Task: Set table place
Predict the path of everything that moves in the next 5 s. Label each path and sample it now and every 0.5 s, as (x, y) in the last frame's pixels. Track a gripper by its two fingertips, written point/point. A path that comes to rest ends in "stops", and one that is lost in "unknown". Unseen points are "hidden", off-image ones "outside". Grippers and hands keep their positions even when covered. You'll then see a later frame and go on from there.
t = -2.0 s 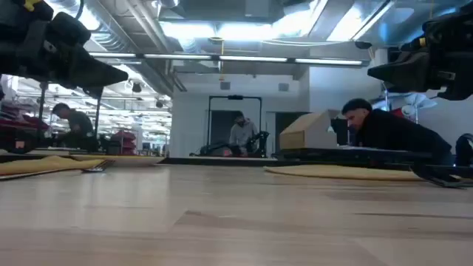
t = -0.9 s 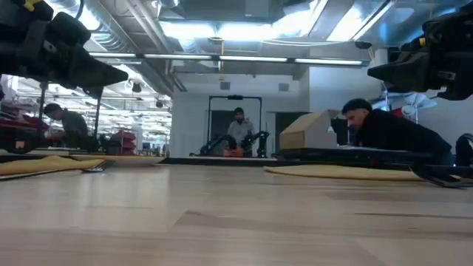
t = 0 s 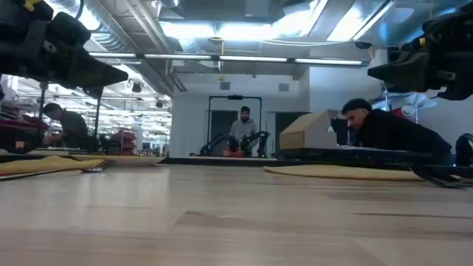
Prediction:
yellow cloth napkin: (40, 165) (40, 165) (40, 165) (40, 165) (40, 165) (40, 165) (40, 165) (40, 165) (41, 166) (44, 167) (65, 171)
metal fork: (61, 171) (61, 171) (61, 171) (61, 171) (61, 171) (61, 171) (61, 171) (61, 171) (66, 171) (92, 173) (137, 174)
left gripper: (129, 76)/(127, 75) (129, 76)/(127, 75) (133, 78)/(132, 76) (114, 105)/(113, 103) (79, 111)/(81, 110) (35, 139)/(38, 137) (15, 155)/(18, 151) (1, 168)/(4, 164) (17, 173)/(25, 170) (84, 170)/(88, 168) (133, 170)/(137, 168)

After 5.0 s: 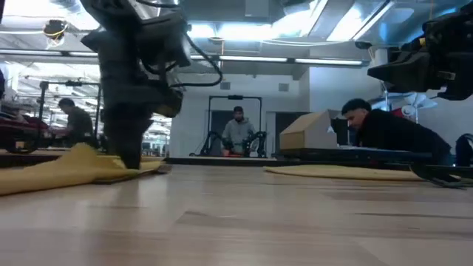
yellow cloth napkin: (65, 171) (75, 174) (77, 175) (79, 176) (80, 176) (80, 176) (80, 176) (80, 176) (80, 176) (80, 176) (77, 172)
metal fork: (137, 174) (154, 174) stops
left gripper: (133, 170)/(137, 168) (150, 149)/(153, 148) (166, 156)/(169, 155) (182, 163)/(185, 163) (196, 137)/(198, 136) (176, 107)/(179, 105) outside outside outside outside outside
right gripper: (367, 73)/(369, 71) (367, 72)/(369, 70) (368, 64)/(370, 62) (369, 56)/(371, 54) (368, 49)/(370, 47) (367, 47)/(368, 44) (357, 47)/(358, 44) (340, 45)/(342, 43) (324, 44)/(326, 41) (316, 49)/(318, 46) (315, 50)/(316, 47)

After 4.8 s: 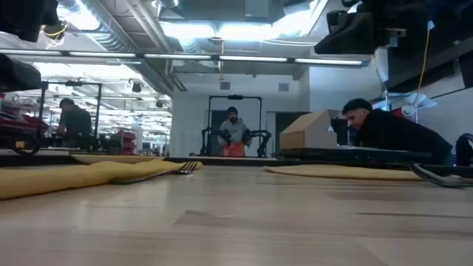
yellow cloth napkin: (80, 176) (72, 167) (79, 156) (85, 145) (92, 134) (92, 142) (93, 150) (94, 157) (91, 161) (87, 165) (86, 166)
left gripper: outside outside outside outside (149, 76)/(152, 74) (146, 101)/(149, 99) (143, 126)/(146, 124) (141, 146)/(144, 143) (139, 146)/(143, 142) (141, 140)/(144, 138) (153, 146)/(156, 144)
right gripper: (315, 50)/(316, 47) (315, 50)/(316, 47) (317, 50)/(319, 47) (320, 49)/(321, 46) (322, 48)/(324, 45) (326, 47)/(327, 44) (329, 46)/(331, 43) (331, 45)/(333, 42) stops

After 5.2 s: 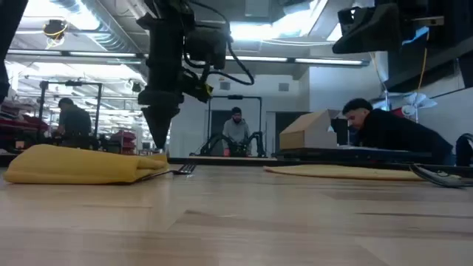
yellow cloth napkin: (86, 166) (86, 166) (86, 166) (89, 166) (92, 166) (103, 163) (115, 160) (119, 160) (121, 163) stops
left gripper: (160, 149)/(162, 148) (162, 151)/(164, 149) (149, 159)/(153, 157) (154, 160)/(158, 158) (156, 160)/(159, 158) (150, 146)/(153, 145) (151, 141)/(154, 140) (149, 144)/(152, 142) (143, 151)/(146, 150) (150, 149)/(153, 147) (143, 144)/(146, 143)

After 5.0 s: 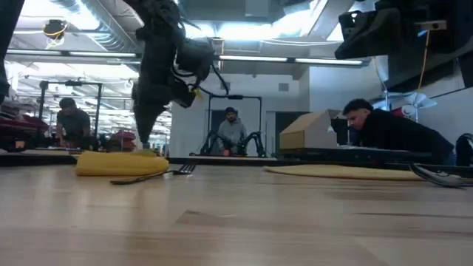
yellow cloth napkin: (121, 163) (120, 164) (88, 164) (80, 164) (78, 164) (75, 164) stops
left gripper: (143, 144)/(146, 143) (131, 155)/(134, 154) (83, 157)/(91, 157) (75, 155)/(84, 154) (102, 150)/(111, 149) (135, 146)/(144, 143) (169, 141)/(177, 138) (173, 148)/(183, 145) (171, 159)/(182, 155) (169, 169)/(181, 165) (170, 170)/(180, 168)
right gripper: (335, 55)/(336, 52) (335, 56)/(336, 53) (335, 59)/(336, 56) (335, 59)/(336, 56) (333, 56)/(335, 53) (332, 53)/(333, 50) (330, 49)/(331, 46) stops

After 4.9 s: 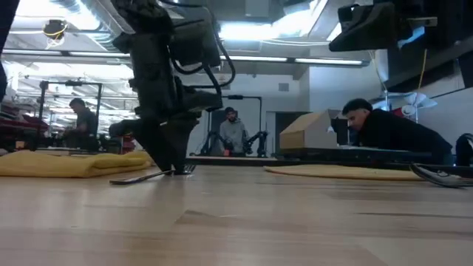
metal fork: (156, 174) (155, 148) (146, 107) (118, 83) (92, 131) (108, 147) (83, 145) (87, 153) (87, 153) (78, 158) (78, 159)
left gripper: (169, 175)/(180, 174) (172, 147)/(179, 147) (165, 109)/(170, 109) (139, 86)/(144, 86) (112, 127)/(117, 127) (121, 145)/(127, 145) (97, 145)/(103, 145) (98, 151)/(105, 151) (97, 151)/(105, 151) (90, 157)/(100, 157) (88, 157)/(99, 157)
right gripper: (328, 48)/(330, 45) (328, 49)/(330, 46) (330, 52)/(331, 49) (331, 53)/(333, 50) (333, 54)/(334, 51) stops

